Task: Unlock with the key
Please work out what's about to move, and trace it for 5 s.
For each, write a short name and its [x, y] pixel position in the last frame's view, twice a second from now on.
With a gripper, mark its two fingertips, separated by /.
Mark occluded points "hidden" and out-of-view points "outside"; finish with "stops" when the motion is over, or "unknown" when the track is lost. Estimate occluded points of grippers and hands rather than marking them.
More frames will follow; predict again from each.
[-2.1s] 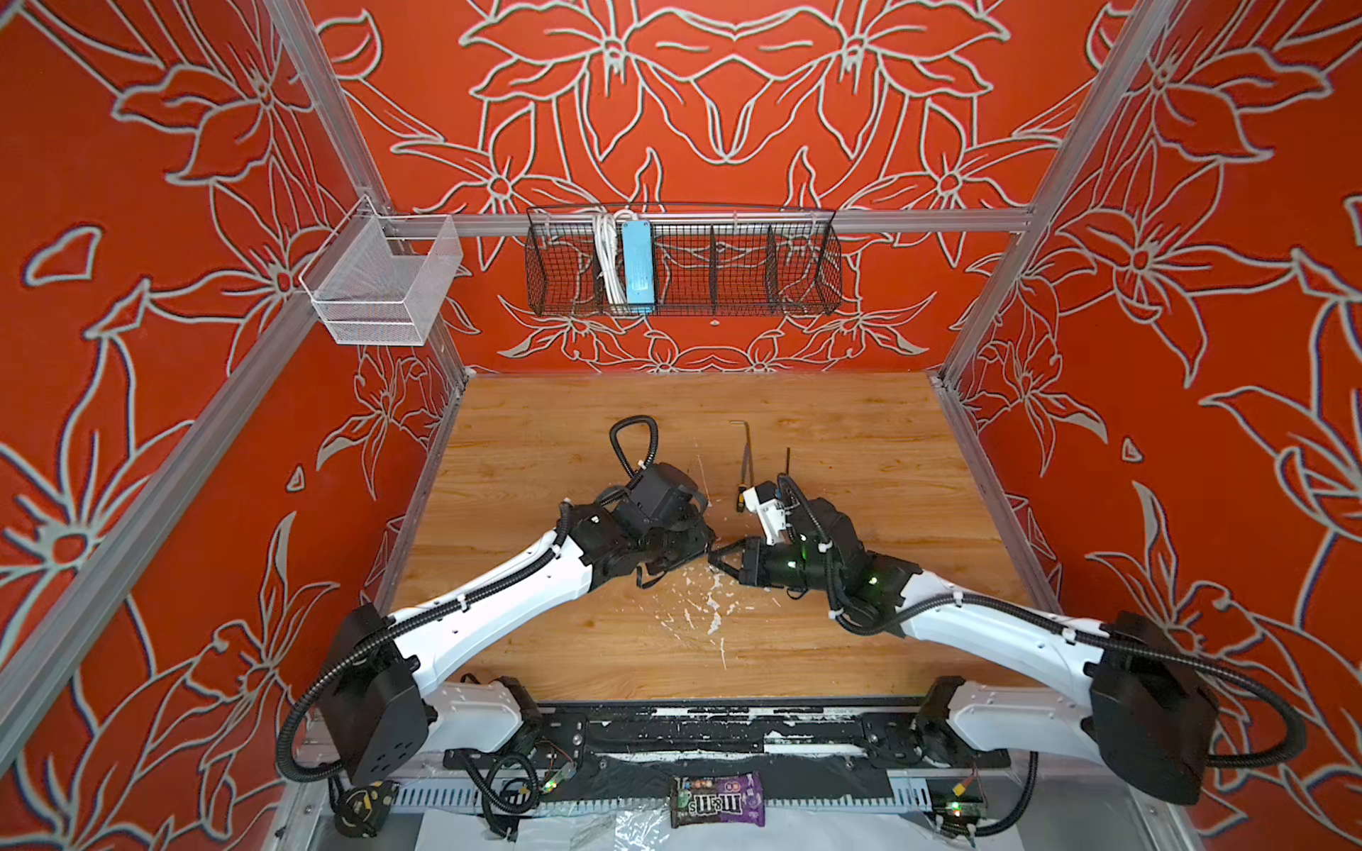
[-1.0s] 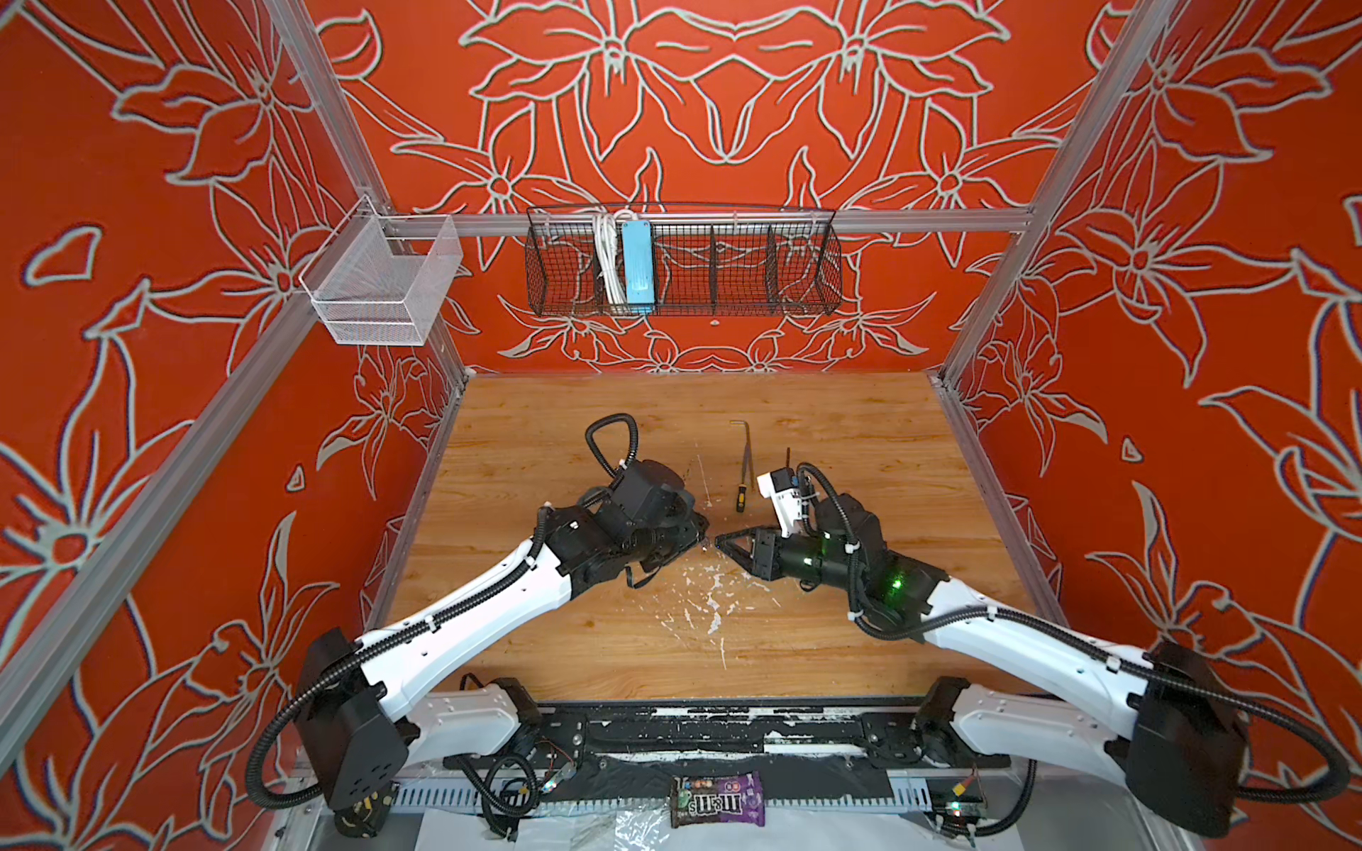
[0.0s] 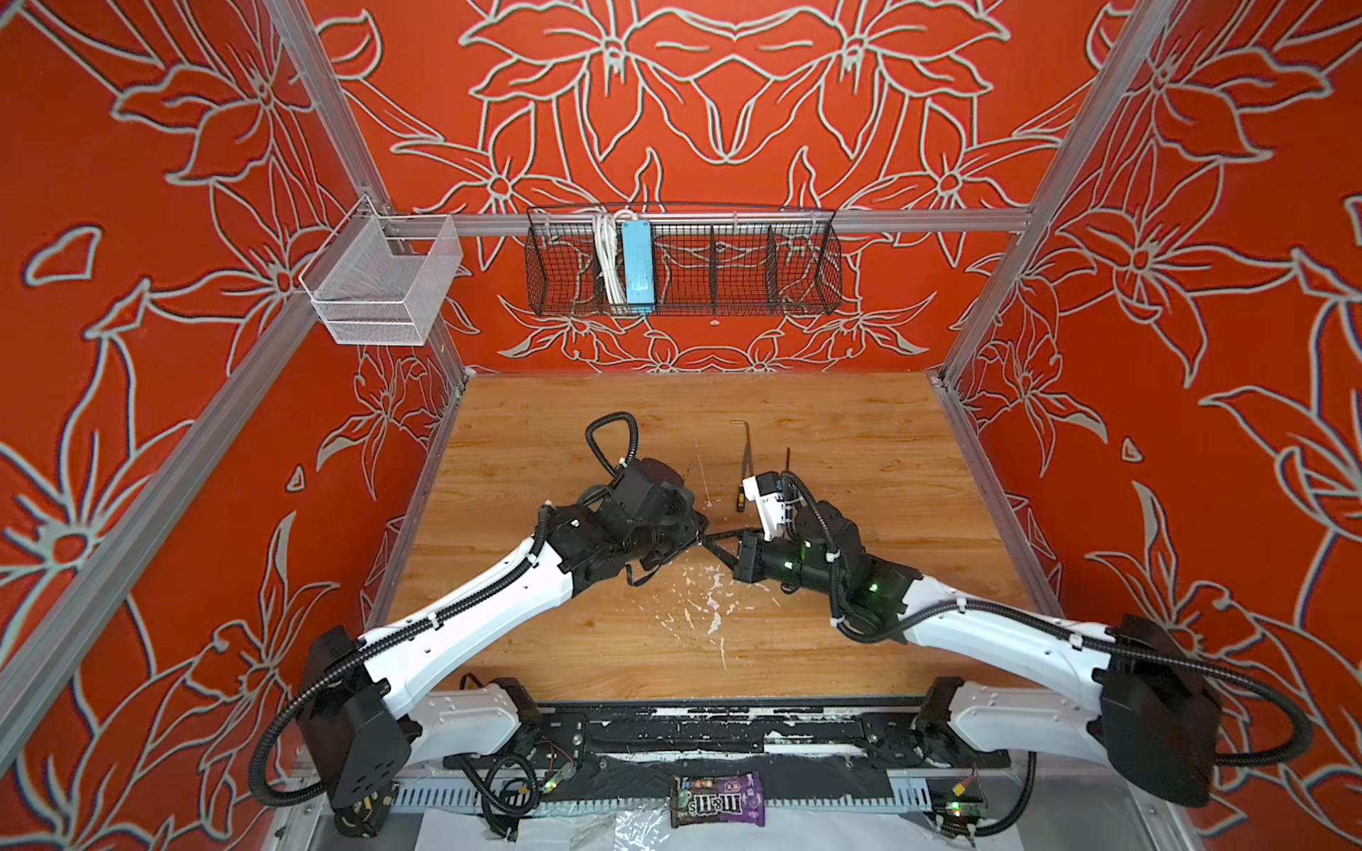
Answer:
robot's left gripper: [694, 534]/[707, 524] [693, 533]/[707, 522] [693, 524]/[707, 513] [696, 521]/[708, 511] [698, 520]/[710, 509] [698, 517]/[710, 506] stops

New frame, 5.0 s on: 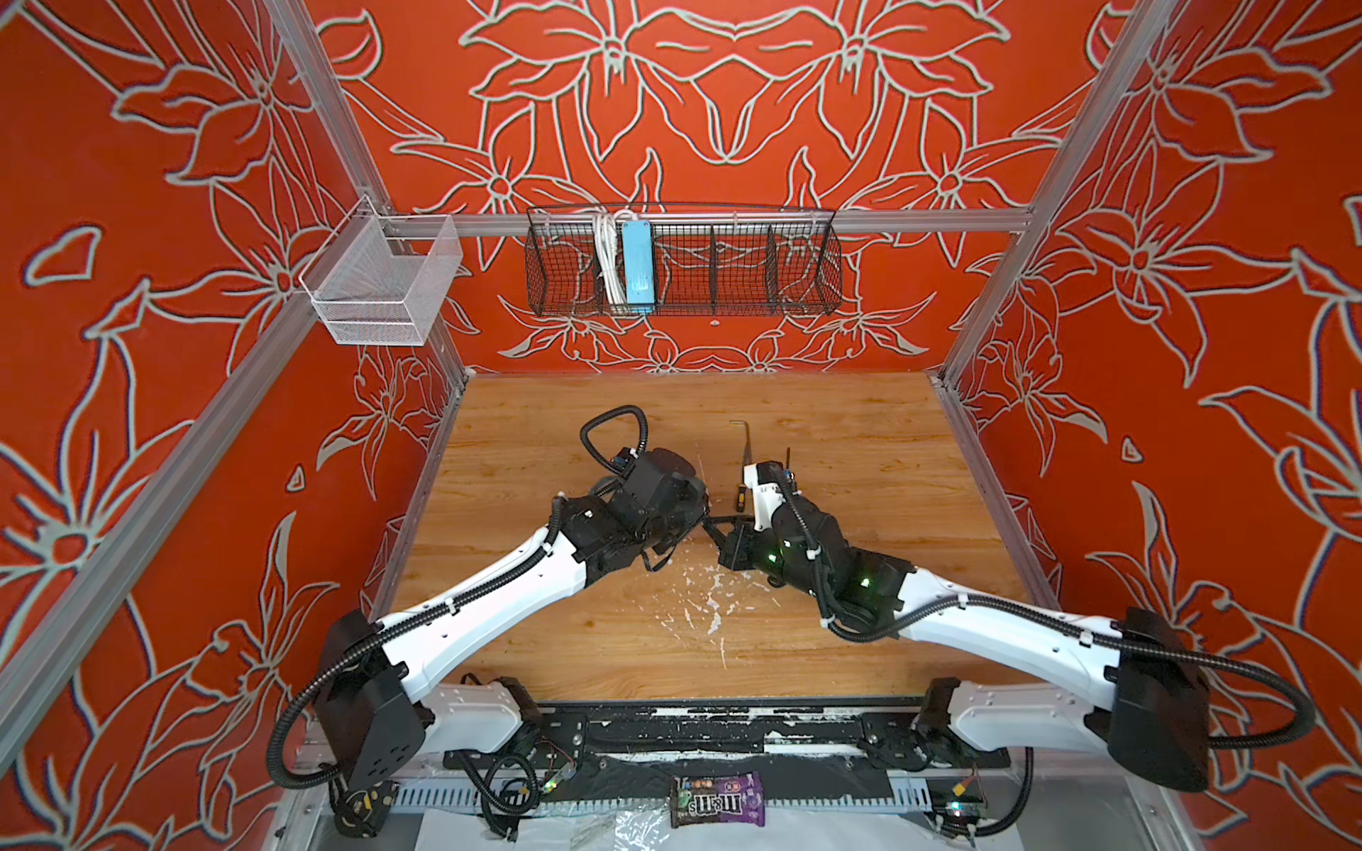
robot's left gripper: [693, 510]/[706, 497] [696, 508]/[709, 495] [697, 504]/[710, 493] [699, 500]/[712, 490] [701, 495]/[715, 486] [701, 497]/[716, 488] [687, 513]/[703, 509] [689, 528]/[704, 534] [696, 522]/[711, 531] stops
robot's right gripper: [704, 524]/[704, 524] [704, 520]/[705, 520] [704, 516]/[704, 516] [704, 515]/[704, 515] [705, 512]/[706, 512] [709, 514]/[710, 515] [729, 519]/[741, 519] [706, 510]/[727, 507] [689, 503]/[713, 499] [698, 506]/[722, 497] [702, 498]/[728, 487]

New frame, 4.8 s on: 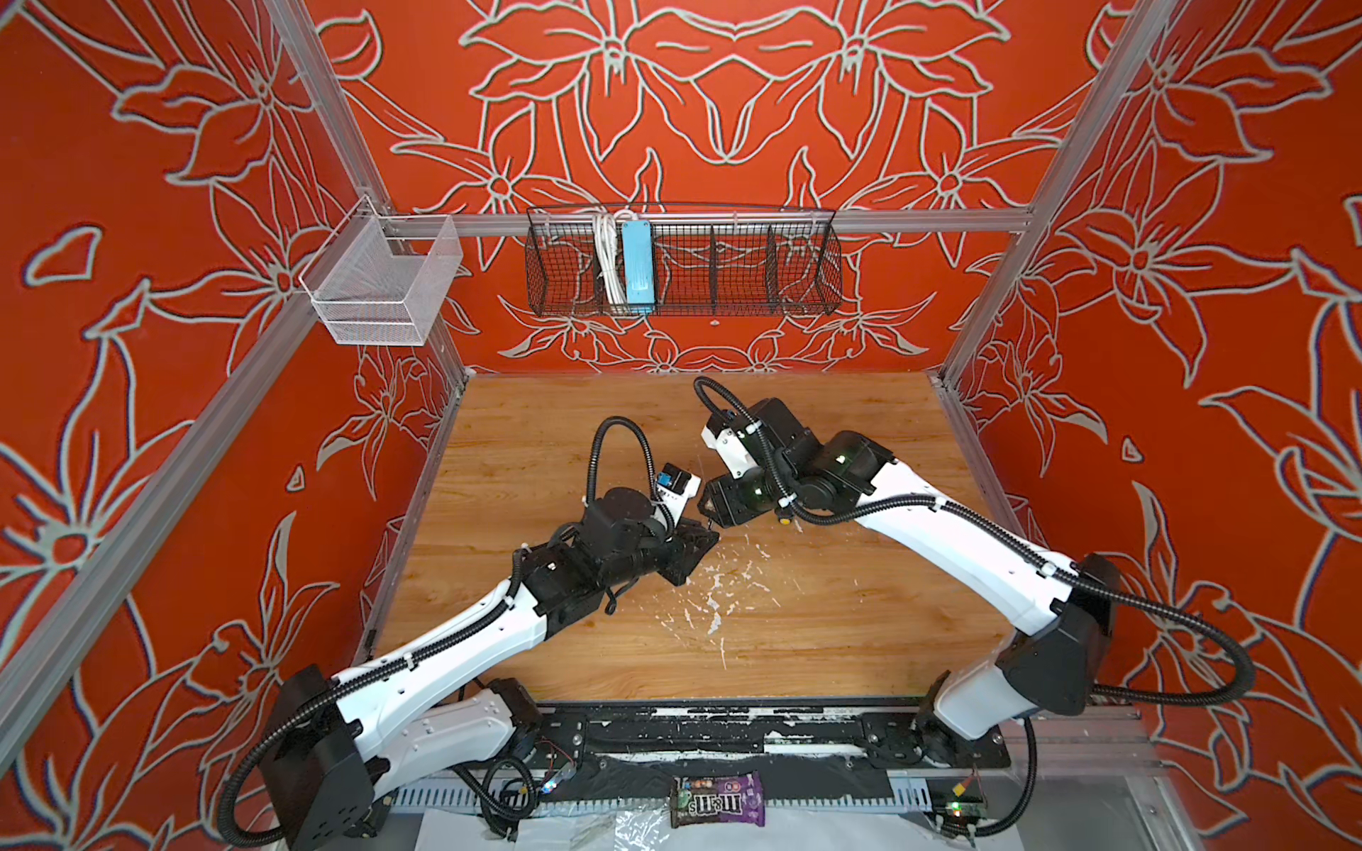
robot's left gripper: [701, 527]/[716, 536] [701, 524]/[715, 533] [697, 521]/[712, 530] [684, 535]/[701, 537] [689, 547]/[706, 545] [688, 554]/[705, 552] [685, 553]/[715, 547] [636, 515]/[685, 496] [474, 551]/[524, 522] [506, 516]/[558, 504] [518, 509]/[568, 501]
robot's right gripper: [702, 507]/[727, 496] [703, 500]/[729, 489] [722, 513]/[748, 502] [779, 529]/[807, 524] [783, 543]/[810, 543] [783, 540]/[809, 541] [783, 537]/[808, 539] [808, 509]/[855, 517] [908, 509]/[963, 531] [888, 496]/[940, 508] [868, 496]/[919, 501]

